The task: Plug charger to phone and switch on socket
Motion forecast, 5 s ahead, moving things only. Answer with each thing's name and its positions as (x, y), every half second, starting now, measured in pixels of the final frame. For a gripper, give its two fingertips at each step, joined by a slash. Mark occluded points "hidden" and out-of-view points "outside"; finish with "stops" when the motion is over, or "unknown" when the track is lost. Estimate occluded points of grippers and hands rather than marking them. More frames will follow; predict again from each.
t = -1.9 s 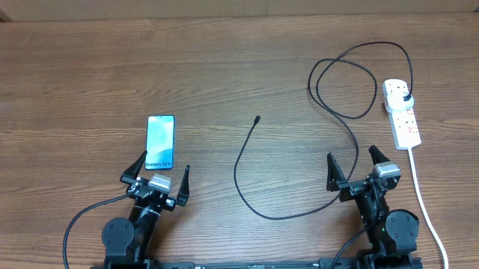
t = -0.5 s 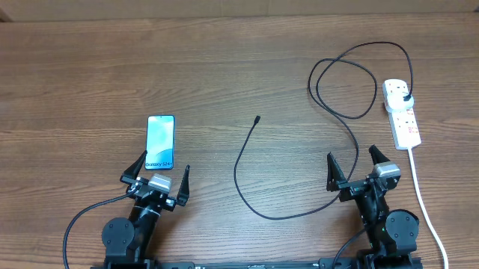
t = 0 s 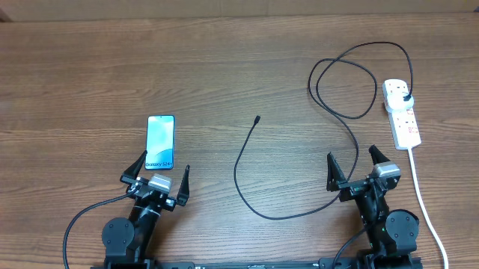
robot's left gripper: (147, 152)/(187, 166) (147, 152)/(186, 165) (141, 151)/(181, 160) (131, 146)/(174, 154) (132, 115)/(176, 125) (147, 99)/(186, 106) (160, 137)/(194, 137) (140, 128)/(177, 123) (141, 132)/(176, 131) (147, 139)/(180, 139) (143, 137)/(176, 137)

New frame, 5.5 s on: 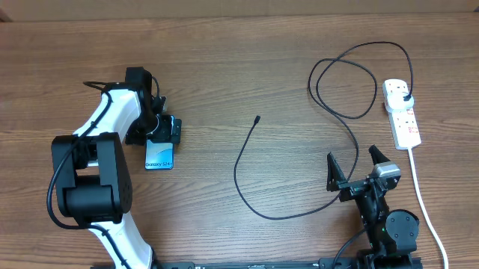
blue-screen Galaxy phone: (160, 142) (162, 143) (167, 145) (170, 147) (171, 147) (171, 147) (171, 147) (171, 147) (172, 148) (175, 144) (181, 123)
robot's left gripper: (146, 143)/(178, 142) (146, 144)/(176, 142) (155, 151)/(185, 149) (158, 154)/(187, 147) (158, 154)/(187, 147) (158, 151)/(188, 148) (158, 148)/(188, 145) (159, 148)/(186, 145) (159, 151)/(185, 148) (162, 142)/(187, 139) (170, 121)/(195, 116)

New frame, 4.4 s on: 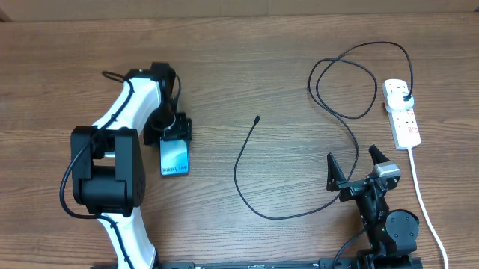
blue-screen Galaxy phone: (174, 147) (180, 123) (187, 120) (193, 117) (194, 114) (200, 103) (202, 102) (202, 104) (201, 106) (196, 107) (201, 121)
robot's left gripper: (162, 147)/(187, 144) (169, 122)/(193, 117) (176, 116)/(200, 111) (183, 115)/(206, 108) (185, 114)/(207, 107) (189, 102)/(215, 96) (190, 107)/(216, 95) (190, 109)/(215, 97) (190, 112)/(214, 96) (184, 115)/(206, 95) (188, 128)/(208, 108)

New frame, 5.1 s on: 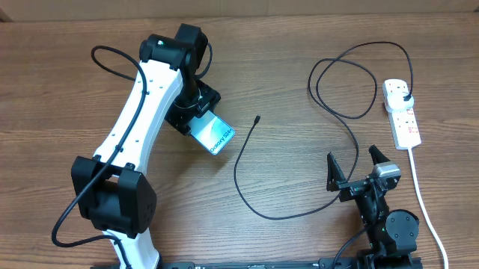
blue-screen Galaxy phone: (203, 124) (215, 131) (229, 126) (230, 115) (229, 109) (223, 111) (218, 114) (222, 123) (228, 118) (225, 120) (220, 123)
robot's left gripper: (188, 132)/(208, 111) (203, 140)/(220, 119) (226, 140)/(241, 116) (226, 126)/(235, 97) (228, 120)/(235, 91) (222, 122)/(229, 94) (214, 126)/(223, 99) (218, 135)/(228, 108) (224, 130)/(233, 103) stops
robot's right gripper: (331, 155)/(370, 147) (331, 155)/(370, 147) (331, 155)/(370, 147) (331, 155)/(370, 147) (331, 155)/(370, 147) (331, 155)/(370, 147) (331, 155)/(370, 147) (327, 156)/(360, 149) (308, 171)/(334, 163) (310, 163)/(337, 161) (308, 139)/(335, 140)

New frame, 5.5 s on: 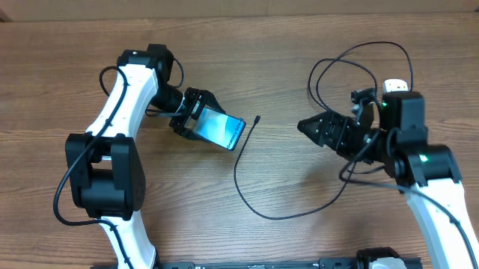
blue-screen Galaxy phone: (216, 126) (220, 130) (222, 131) (222, 130) (222, 130) (223, 130) (231, 129) (257, 98) (268, 82) (268, 77) (269, 73)
robot's left gripper: (210, 140)/(223, 115) (213, 144)/(226, 120) (217, 143)/(229, 119) (220, 142)/(231, 118) (220, 142)/(231, 117) (220, 142)/(231, 117) (219, 146)/(234, 112) (227, 124)/(240, 91) (242, 91)/(250, 64) (256, 69)/(259, 58) (264, 67)/(264, 65)
robot's right gripper: (299, 126)/(321, 137) (260, 127)/(281, 133) (241, 134)/(257, 141) (237, 130)/(246, 134) (235, 129)/(240, 132) (234, 132)/(235, 132) (239, 129)/(239, 129) (266, 100)/(266, 100) (272, 81)/(272, 81) (273, 77)/(273, 77) (269, 77)/(269, 77)

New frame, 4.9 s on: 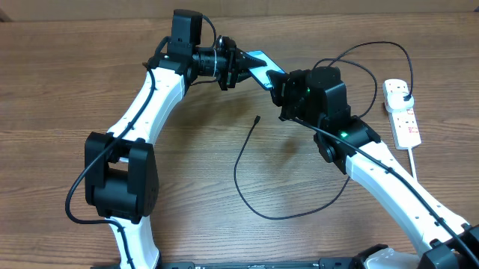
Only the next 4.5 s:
blue-screen Galaxy phone: (269, 73) (268, 73) (265, 73) (249, 70) (230, 72) (200, 99) stops
robot's left gripper: (264, 67)/(264, 65) (264, 66)/(264, 65) (263, 66)/(263, 66) (247, 62)/(248, 62) (231, 63)/(231, 63) (203, 91)/(202, 90) stops
robot's right gripper: (269, 77)/(269, 77) (269, 77)/(269, 77) (267, 70)/(267, 85) (293, 92)/(301, 108) (281, 126)/(292, 135) (272, 109)/(284, 116) (250, 115)/(258, 120) (251, 122)/(258, 127) (249, 121)/(256, 126) (249, 122)/(253, 125)

